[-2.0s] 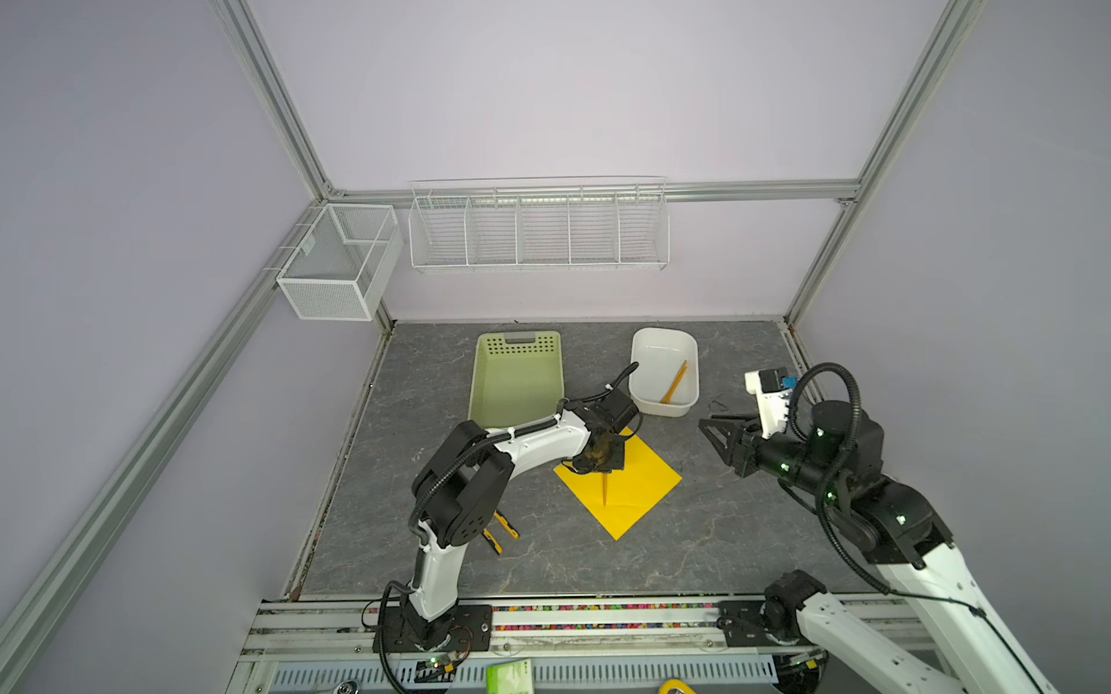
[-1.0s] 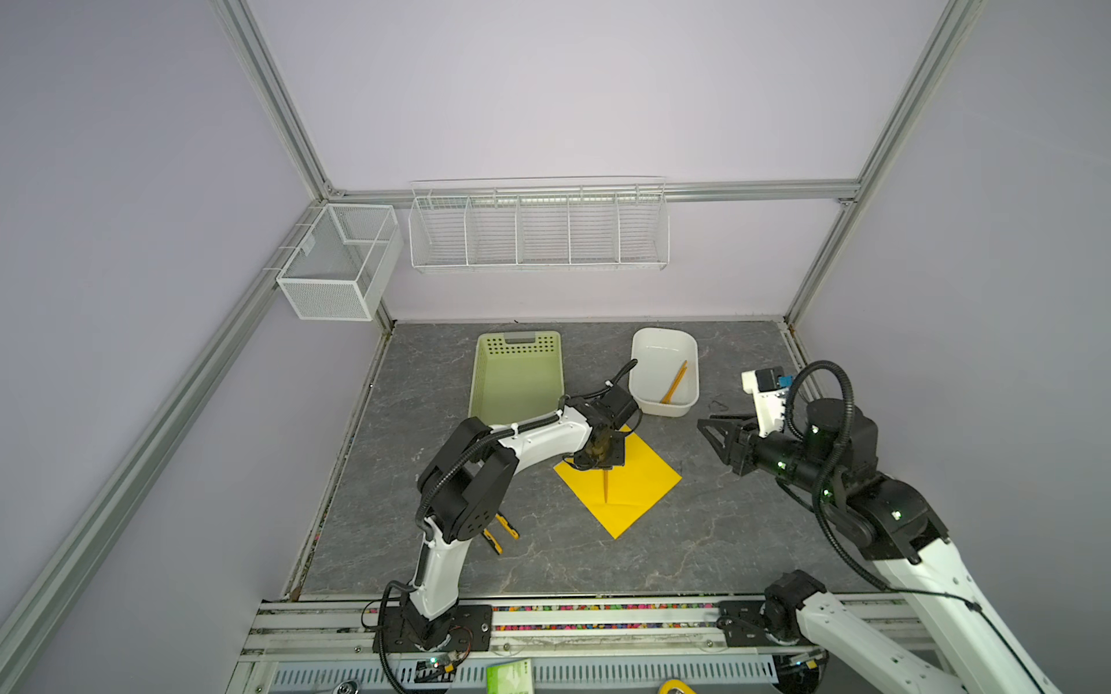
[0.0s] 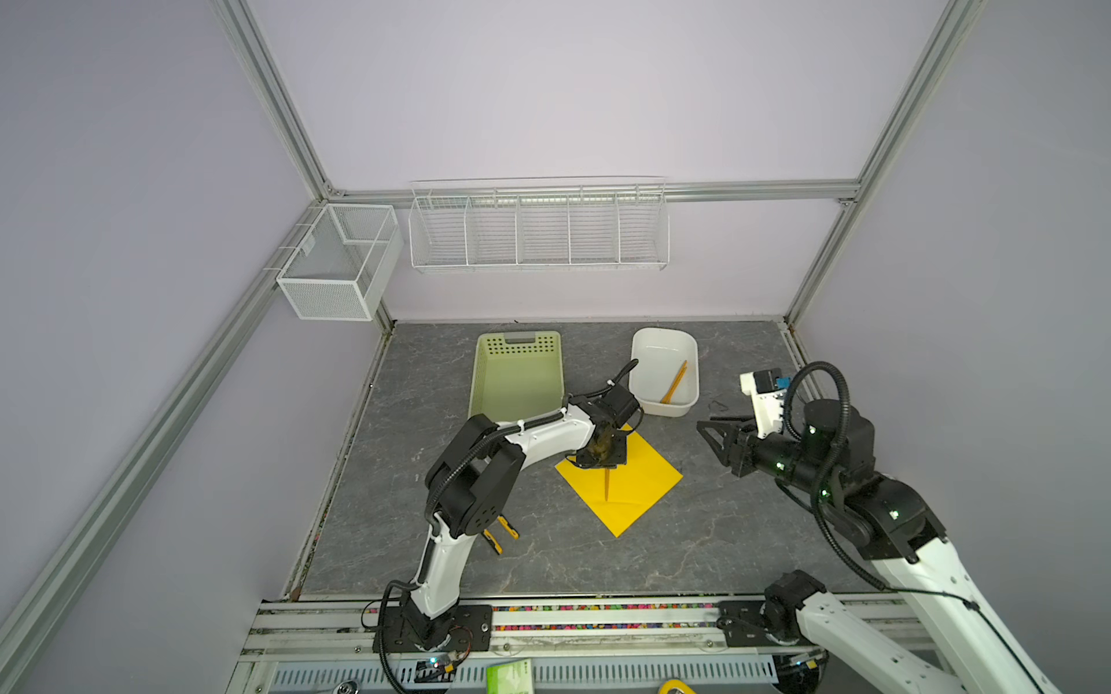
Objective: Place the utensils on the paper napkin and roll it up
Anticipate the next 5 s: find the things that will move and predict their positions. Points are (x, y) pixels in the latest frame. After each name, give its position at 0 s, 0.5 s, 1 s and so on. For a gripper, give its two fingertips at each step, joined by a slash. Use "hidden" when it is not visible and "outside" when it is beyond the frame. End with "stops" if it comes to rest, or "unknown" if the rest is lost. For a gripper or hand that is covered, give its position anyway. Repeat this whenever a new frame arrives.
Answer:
robot's left gripper: (607, 463)/(612, 463) (607, 463)/(611, 463) (606, 463)/(612, 462) (606, 445)/(614, 445) (565, 420)/(571, 418) (525, 401)/(530, 400) (520, 395)/(524, 394) (521, 393)/(524, 392) (513, 389)/(515, 389) stops
robot's right gripper: (697, 424)/(710, 420) (699, 425)/(712, 421) (701, 426)/(713, 422) (693, 425)/(706, 422) (675, 405)/(692, 406) (663, 388)/(675, 390) (674, 376)/(683, 379) (670, 377)/(680, 380) (670, 384)/(678, 386) (669, 375)/(672, 376) (662, 364)/(663, 365)

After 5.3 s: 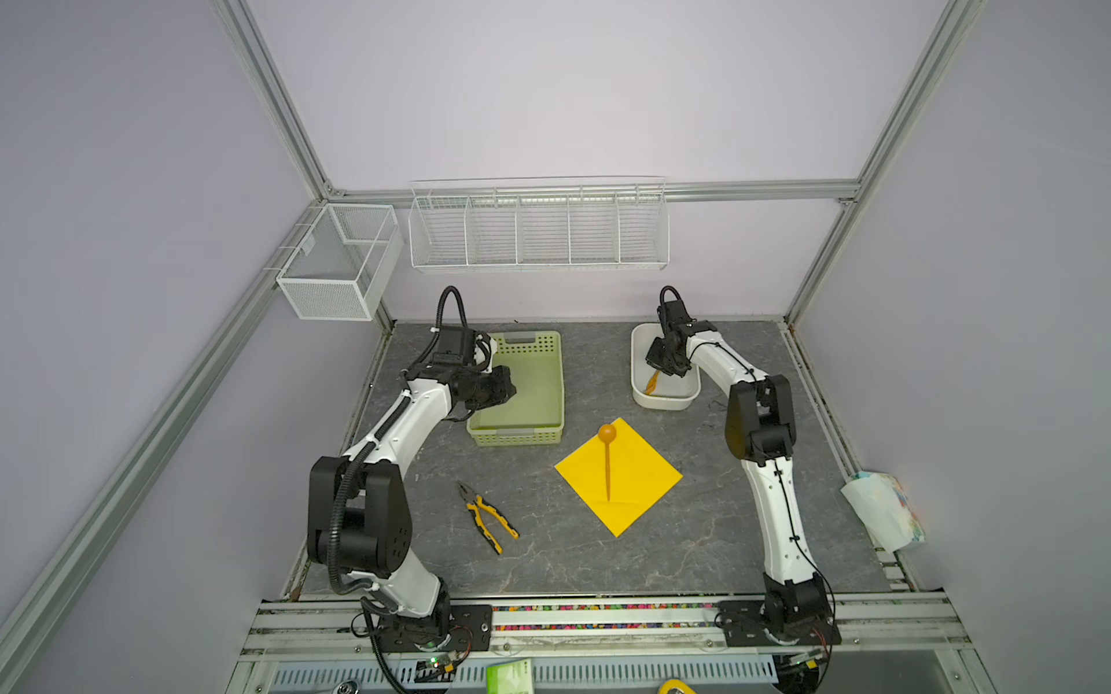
orange plastic fork: (660, 371) (660, 371) (661, 371) (661, 371) (661, 368) (639, 374) (633, 426) (634, 468) (640, 464) (645, 460) (652, 460)
robot's left gripper: (515, 391)/(515, 391) (515, 391)/(515, 391) (515, 391)/(515, 391) (515, 391)/(516, 391) (517, 391)/(517, 391) (518, 390)/(519, 389) (560, 402)/(566, 404) (609, 461)/(617, 468) (610, 474)/(616, 481) (621, 484)/(622, 486) (628, 480)/(630, 484)
robot's right gripper: (658, 364)/(662, 366) (660, 365)/(663, 367) (664, 363)/(665, 364) (670, 350)/(672, 351) (661, 357)/(662, 358) (633, 357)/(634, 356) (615, 440)/(615, 438) (627, 474)/(626, 472) (624, 473)/(622, 472) (630, 475)/(629, 473) (638, 472)/(637, 471)

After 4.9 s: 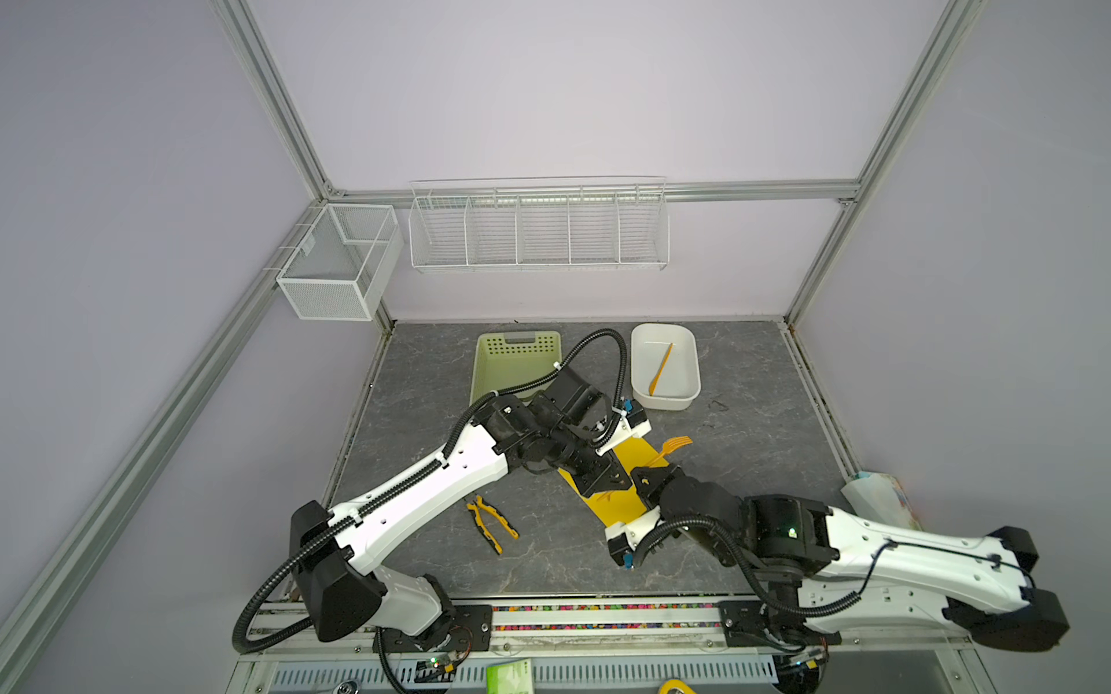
orange plastic fork: (651, 460) (656, 462) (656, 460) (634, 429) (612, 395) (613, 383) (614, 382) (614, 383) (613, 385) (614, 404) (618, 449)
robot's left gripper: (626, 481)/(627, 483) (627, 481)/(630, 486) (629, 486)/(630, 487) (599, 456)/(600, 457) (598, 428)/(599, 429) (618, 425)/(618, 426) (616, 428)/(616, 429) (616, 429)/(616, 430) (611, 424)/(615, 434) (563, 396)/(578, 405) (518, 399)/(537, 404)
robot's right gripper: (635, 473)/(634, 471) (639, 473)/(638, 471) (642, 472)/(640, 469) (647, 461)/(651, 433) (619, 408)/(635, 396) (605, 404)/(612, 390) (609, 396)/(610, 387) (608, 396)/(608, 389) (609, 398)/(609, 396) (612, 402)/(613, 401) (614, 444)/(616, 444)

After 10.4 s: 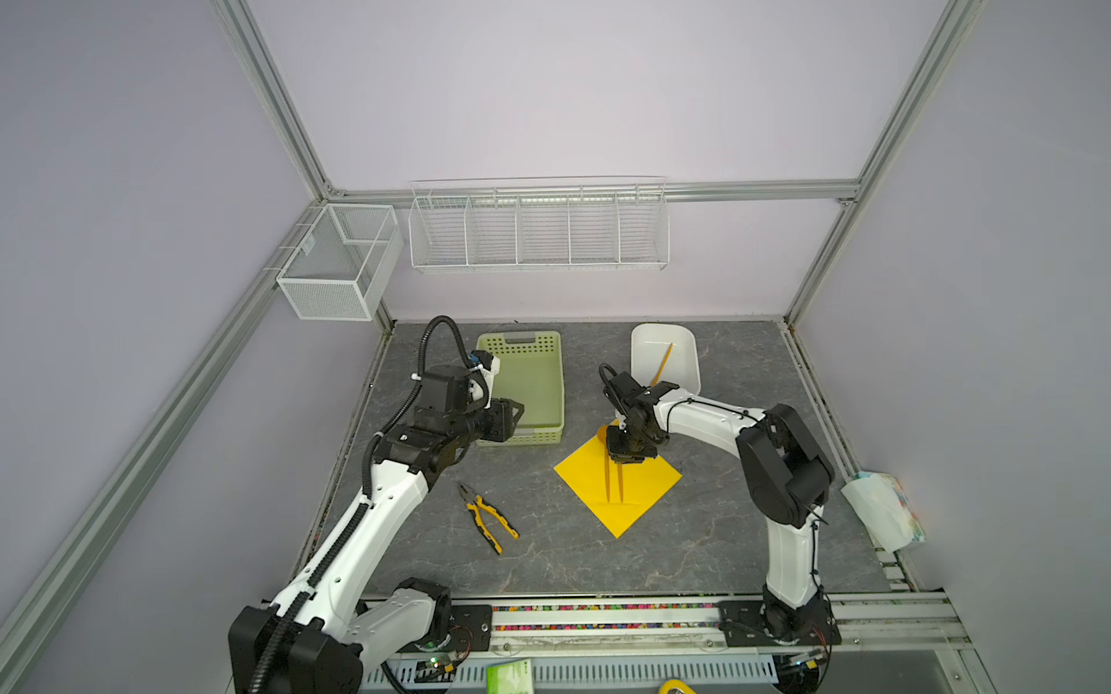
robot's right gripper: (616, 461)/(621, 461) (614, 453)/(623, 454) (627, 405)/(638, 406) (660, 380)/(670, 381) (657, 371)/(666, 373) stops

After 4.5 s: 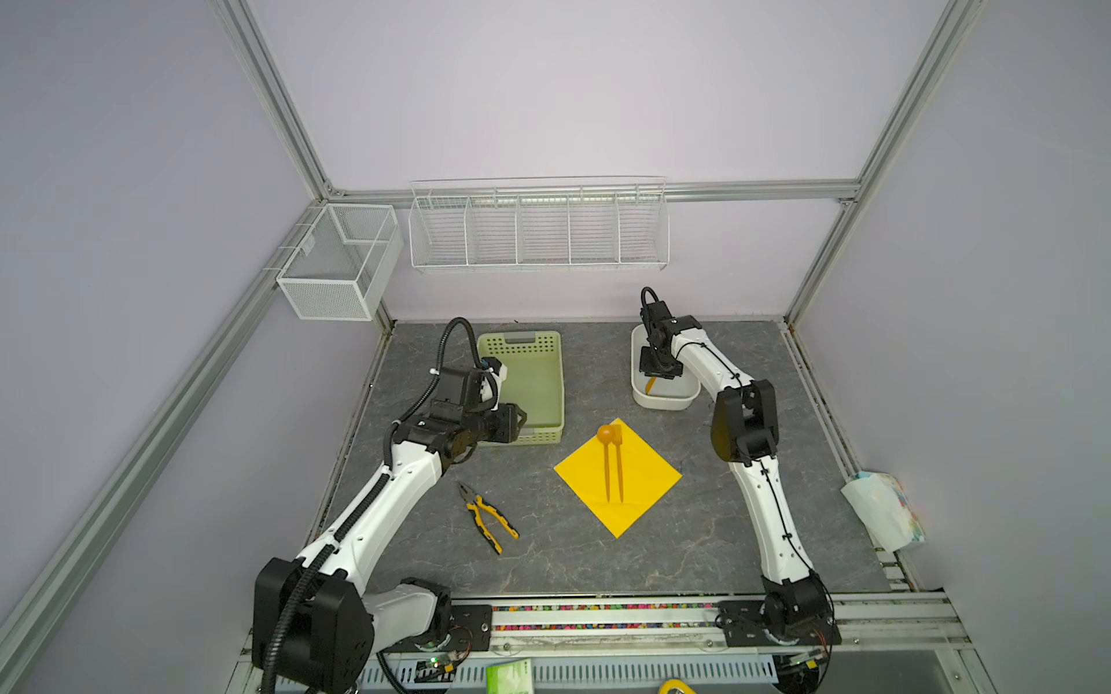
orange plastic knife: (656, 370) (658, 370) (661, 361) (660, 371) (660, 380) (660, 380) (662, 380) (662, 373) (645, 364) (595, 404) hidden
robot's left gripper: (506, 416)/(524, 417) (507, 417)/(525, 418) (509, 417)/(527, 418) (508, 413)/(526, 415) (506, 413)/(524, 415) (505, 413)/(523, 415) (504, 413)/(523, 415) (504, 413)/(523, 415) (504, 408)/(522, 410) (502, 390)/(521, 395) (542, 417)/(557, 429)
robot's right gripper: (653, 373)/(662, 374) (657, 373)/(659, 373) (660, 363)/(661, 363) (666, 357)/(667, 357) (671, 362)/(676, 362) (656, 374)/(666, 374) (655, 381)/(664, 382) (660, 382)/(662, 382) (647, 358)/(649, 357) (604, 428)/(604, 425) (597, 448)/(596, 445)

